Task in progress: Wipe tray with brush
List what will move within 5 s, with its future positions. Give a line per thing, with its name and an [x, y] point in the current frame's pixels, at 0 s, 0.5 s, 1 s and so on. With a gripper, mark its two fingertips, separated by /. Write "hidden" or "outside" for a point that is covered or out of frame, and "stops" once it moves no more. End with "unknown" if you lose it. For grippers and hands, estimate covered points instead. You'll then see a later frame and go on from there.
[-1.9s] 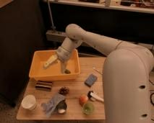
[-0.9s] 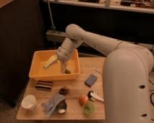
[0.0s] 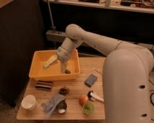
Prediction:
robot's right gripper: [45, 71]/[60, 73] [47, 67]/[62, 69] [64, 58]/[79, 61] [83, 60]/[96, 64] [83, 60]/[96, 64] [92, 72]/[102, 66] [96, 75]/[105, 67] [96, 80]/[104, 69] [99, 89]/[105, 76] [98, 90]/[105, 76] [101, 96]/[107, 81]

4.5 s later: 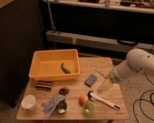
white dish brush with black bristles: [104, 101] [104, 101] [104, 101] [104, 101] [104, 101] [104, 101] [104, 100] [104, 97] [102, 86] [92, 72] [77, 62]
robot's right gripper: [98, 90]/[105, 76] [101, 96]/[107, 81] [104, 99]/[109, 85] [104, 102]/[107, 87] [104, 106]/[106, 91] [102, 106]/[104, 92] [101, 102]/[102, 96] [102, 98]/[102, 98] [100, 87]/[101, 86] [89, 70]/[89, 70] [74, 63]/[75, 62]

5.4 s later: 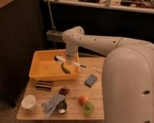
white dish brush with black bristles: [70, 61] [67, 61] [66, 60] [65, 61] [60, 63] [56, 65] [56, 65] [58, 62] [57, 58] [51, 59] [48, 63]
robot's right gripper: [68, 63]/[68, 62] [65, 63]/[66, 62] [65, 62]/[65, 61] [63, 58]/[63, 58] [56, 57]/[57, 56] [53, 65]/[53, 64] [53, 67]/[53, 66] [57, 64]/[57, 64] [56, 59]/[56, 58] [49, 60]/[49, 59] [43, 65]/[43, 64]

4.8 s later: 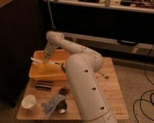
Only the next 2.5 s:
white dish brush with black bristles: [45, 62] [51, 66] [56, 68] [57, 63] [56, 60] [49, 60]
robot's right gripper: [43, 63]/[43, 63] [48, 67]/[48, 66] [55, 70]/[55, 69] [58, 65]/[58, 64] [53, 61]/[54, 60] [46, 61]/[47, 60]

